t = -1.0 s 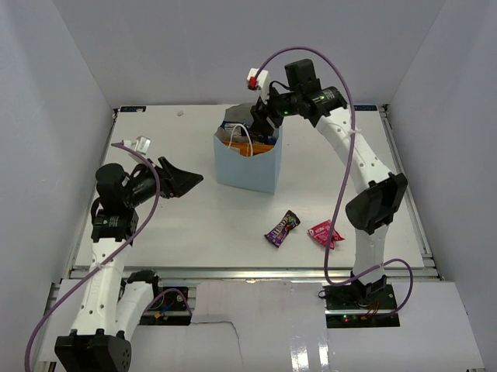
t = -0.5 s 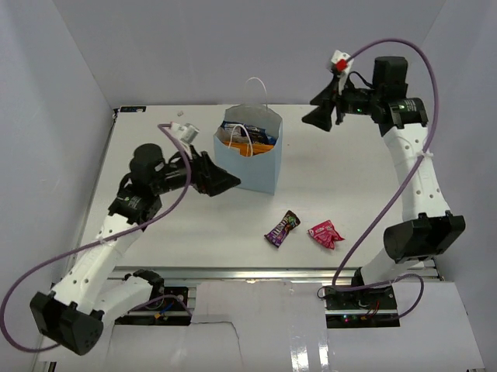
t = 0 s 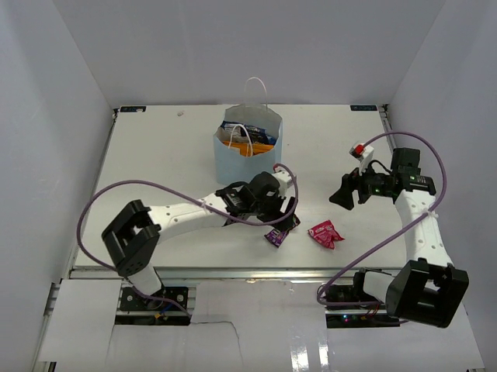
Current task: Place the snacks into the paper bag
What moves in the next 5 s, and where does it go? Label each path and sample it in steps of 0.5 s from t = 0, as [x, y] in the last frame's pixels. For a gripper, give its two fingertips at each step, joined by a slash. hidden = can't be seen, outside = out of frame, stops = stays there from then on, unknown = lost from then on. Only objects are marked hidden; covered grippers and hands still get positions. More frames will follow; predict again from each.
purple candy packet: [282, 228] [282, 228] [294, 200] [299, 126] [262, 108] [261, 123] [261, 124] [261, 124] [261, 124] [261, 124] hidden
red snack packet: [326, 234] [326, 234] [326, 234] [326, 234] [326, 234] [326, 234] [326, 234] [325, 234] [319, 227] [283, 122] [246, 116]
robot's left gripper: [273, 213]/[292, 225] [279, 225]/[291, 233] [292, 218]/[294, 220] [294, 100]/[295, 101] [263, 101]/[264, 103] [254, 94]/[273, 114] [215, 106]/[242, 118] [197, 178]/[221, 179] [201, 180]/[224, 179] stops
robot's right gripper: [329, 198]/[342, 186] [335, 199]/[349, 187] [337, 198]/[351, 187] [336, 198]/[350, 187] [335, 200]/[349, 189] [335, 206]/[345, 191] [338, 246]/[332, 222] [333, 247]/[329, 231] [323, 233]/[323, 230] [288, 123]/[289, 120] [246, 126]/[253, 116]

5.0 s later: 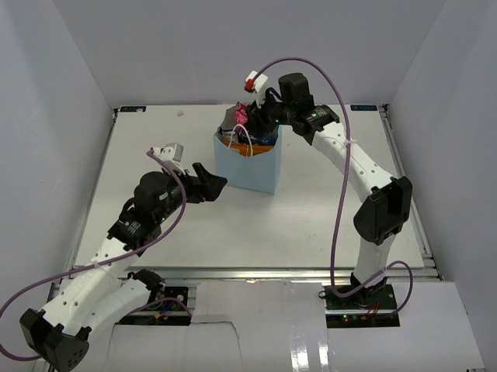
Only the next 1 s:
robot's right gripper: [246, 126]/[253, 116] [289, 120]/[310, 103] [352, 162]/[381, 160]

